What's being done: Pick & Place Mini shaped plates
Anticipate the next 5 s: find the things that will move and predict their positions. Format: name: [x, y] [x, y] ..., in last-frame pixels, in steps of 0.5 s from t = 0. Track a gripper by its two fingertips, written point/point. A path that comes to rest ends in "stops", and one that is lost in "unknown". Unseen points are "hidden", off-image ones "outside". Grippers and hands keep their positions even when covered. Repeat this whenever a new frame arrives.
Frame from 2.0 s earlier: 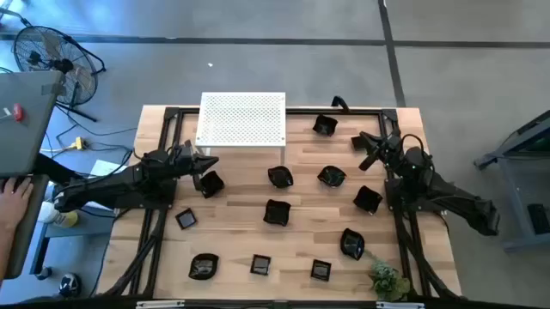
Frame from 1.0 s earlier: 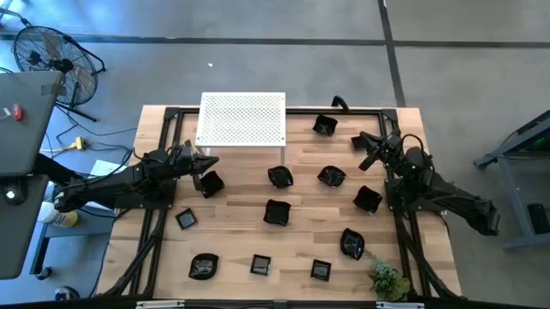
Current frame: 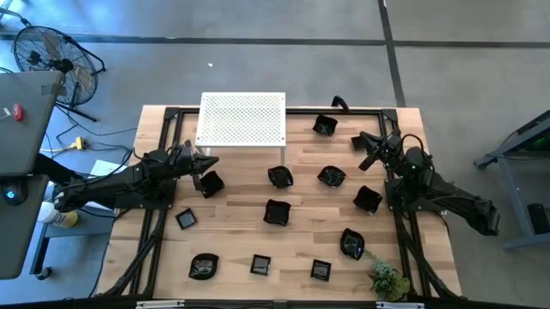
black leaf-shaped dish: [332, 176] [332, 176] [332, 176] [332, 176] [332, 176] [332, 176] [332, 176] [329, 178] [325, 175] [301, 119] [286, 98]
robot's right gripper: [360, 133]/[360, 133] [360, 133]/[361, 132] [357, 136]/[357, 135] [342, 144]/[342, 144] [336, 157]/[336, 156] [329, 167]/[331, 163] [327, 170]/[327, 167] [326, 171]/[326, 171] [324, 165]/[324, 165] [306, 107]/[306, 107] [276, 84]/[276, 84]

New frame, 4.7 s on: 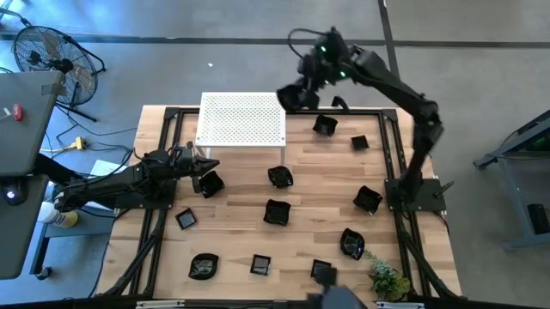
black leaf-shaped dish: [291, 97] [283, 99] [275, 100] stops
robot's left gripper: [219, 162]/[219, 162] [219, 162]/[219, 162] [219, 162]/[219, 162] [219, 162]/[219, 162] [219, 163]/[219, 163] [221, 169]/[221, 169] [219, 170]/[219, 170] [219, 168]/[219, 168] [220, 170]/[220, 170] [219, 192]/[219, 192] [211, 192]/[214, 198]
robot's right gripper: [292, 86]/[292, 86] [276, 90]/[276, 90] [271, 92]/[271, 92] [269, 93]/[270, 89] [272, 99]/[272, 99] [260, 125]/[260, 125] [292, 135]/[292, 135] [314, 144]/[314, 144] [316, 149]/[316, 149] stops

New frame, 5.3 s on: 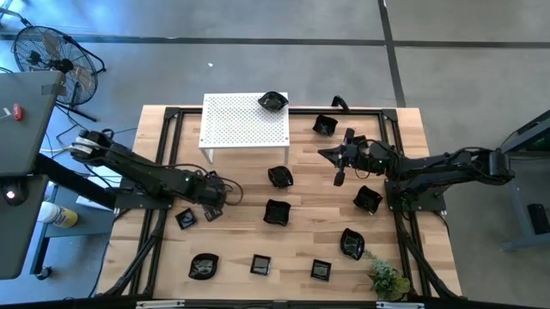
black flared square bowl: [211, 184] [215, 188] [225, 173] [237, 130] [246, 123] [249, 122] stops
robot's left gripper: [213, 195]/[216, 200] [220, 202]/[220, 202] [237, 181]/[237, 181] [240, 137]/[240, 137] [249, 130]/[249, 130] [249, 130]/[249, 130] [249, 130]/[251, 132] [246, 126]/[248, 129] [248, 126]/[249, 128] [249, 132]/[249, 132] [240, 162]/[240, 162]

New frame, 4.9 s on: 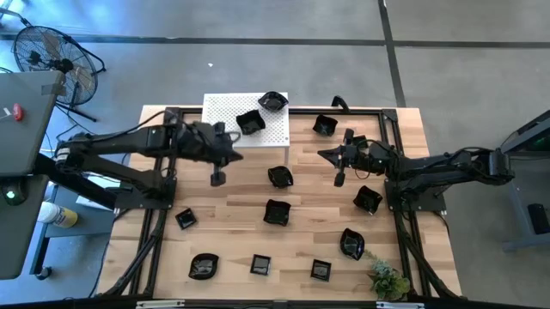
small black square dish: [186, 219] [186, 219] [186, 219] [186, 219] [186, 219] [186, 219] [186, 219] [185, 219] [191, 220] [211, 201] [227, 146]
robot's left gripper: [242, 158]/[242, 158] [227, 177]/[227, 177] [212, 197]/[212, 197] [200, 210]/[200, 212] [195, 215]/[194, 220] [195, 215]/[194, 220] [195, 214]/[193, 219] [193, 214]/[191, 219] [196, 217]/[196, 217] [217, 201]/[217, 201] [220, 132]/[220, 132]

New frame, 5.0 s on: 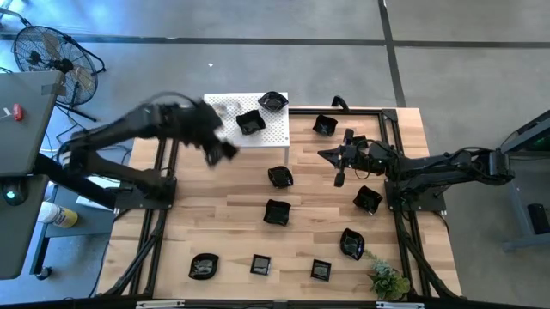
small black square dish: [228, 150] [218, 90] [229, 97] [230, 99] [230, 101] stops
robot's left gripper: [222, 138]/[222, 138] [211, 88]/[211, 88] [222, 95]/[222, 95] [224, 100]/[224, 100] [224, 101]/[224, 101] [220, 102]/[222, 102] [212, 93]/[212, 94] [227, 115]/[228, 115] [231, 137]/[231, 137] [216, 138]/[216, 138] [212, 137]/[213, 137]
robot's right gripper: [318, 152]/[318, 152] [318, 152]/[318, 152] [318, 152]/[318, 152] [318, 152]/[318, 152] [318, 152]/[318, 152] [318, 152]/[318, 152] [318, 153]/[318, 153] [318, 152]/[318, 152] [322, 139]/[322, 139] [335, 128]/[338, 126] [331, 135]/[338, 132]

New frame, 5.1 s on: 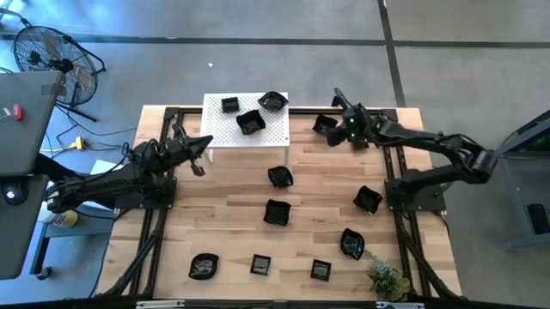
black flared square bowl: [325, 125] [325, 125] [325, 125] [321, 128] [314, 118] [297, 104] [275, 109] [253, 113] [249, 116] [250, 120] [250, 121]
robot's right gripper: [332, 133]/[339, 131] [331, 130]/[337, 130] [332, 130]/[336, 130] [330, 130]/[330, 130] [332, 119]/[332, 119] [298, 99]/[298, 99] [265, 107]/[266, 107] [262, 111]/[262, 111] [264, 113]/[264, 112] [262, 114]/[262, 114] [257, 121]/[258, 120]

